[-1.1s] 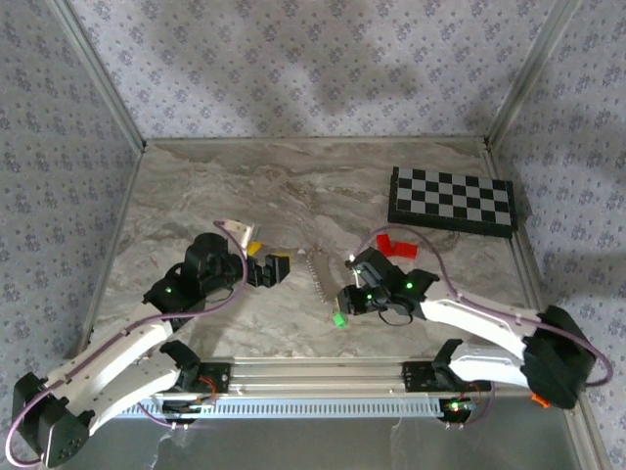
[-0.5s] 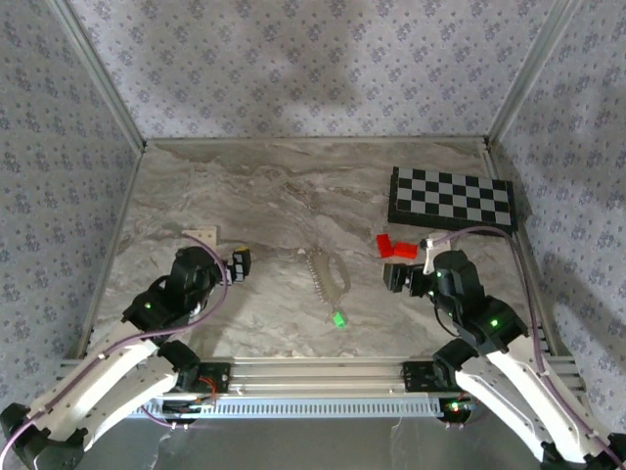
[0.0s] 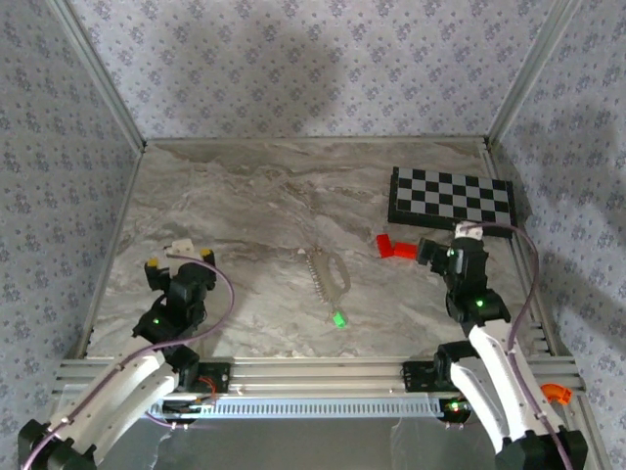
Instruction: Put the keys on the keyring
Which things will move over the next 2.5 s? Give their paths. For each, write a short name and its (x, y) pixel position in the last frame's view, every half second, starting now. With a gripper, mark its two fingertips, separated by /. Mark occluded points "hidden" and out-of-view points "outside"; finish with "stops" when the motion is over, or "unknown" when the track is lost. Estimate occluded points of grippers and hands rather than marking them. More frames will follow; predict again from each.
robot's left gripper: (158, 260)/(198, 252) (153, 265)/(190, 255) (145, 259)/(180, 245) (155, 242)/(189, 230) (167, 232)/(201, 224) (169, 231)/(202, 224)
robot's right gripper: (428, 241)/(465, 250) (439, 256)/(474, 266) (434, 243)/(469, 251) (433, 227)/(467, 234) (422, 224)/(456, 228) (422, 223)/(456, 226)

